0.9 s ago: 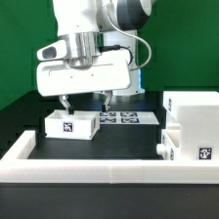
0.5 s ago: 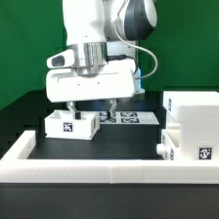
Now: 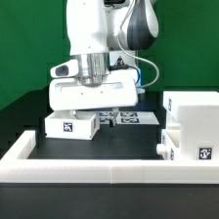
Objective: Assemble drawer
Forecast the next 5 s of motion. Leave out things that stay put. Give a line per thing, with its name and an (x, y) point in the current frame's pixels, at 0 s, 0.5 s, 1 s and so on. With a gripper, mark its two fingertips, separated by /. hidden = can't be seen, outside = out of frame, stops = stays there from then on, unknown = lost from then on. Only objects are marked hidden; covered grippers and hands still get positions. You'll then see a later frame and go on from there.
white drawer with knob: (73, 125) (73, 125) (88, 122) (104, 120) (111, 120) (111, 122) (120, 122) (128, 123) (133, 126) (142, 128) (145, 128)
gripper: (82, 128)/(109, 127) (91, 128)/(98, 127) (94, 127)/(96, 127) (129, 121)/(131, 121) (135, 119)/(137, 119) (123, 120)/(125, 119) (123, 119)/(124, 119) (123, 119)/(123, 119) (126, 124)/(126, 123) (129, 124)/(128, 123) (130, 124)/(130, 123)

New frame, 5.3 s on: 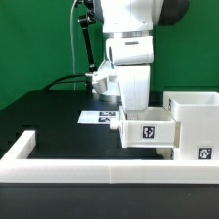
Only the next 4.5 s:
white drawer with knob: (146, 127) (149, 127) (151, 127) (158, 128) (160, 128) (160, 128) (160, 128) (160, 128) (165, 128) (169, 127)
gripper: (132, 123)/(131, 123) (134, 123)/(133, 123) (137, 124)/(136, 123) (146, 125)/(145, 124) (145, 126)/(145, 124) (143, 113)/(140, 104) (107, 114)/(106, 104) (109, 130)/(108, 117) (135, 130)/(132, 118) (139, 131)/(136, 118)

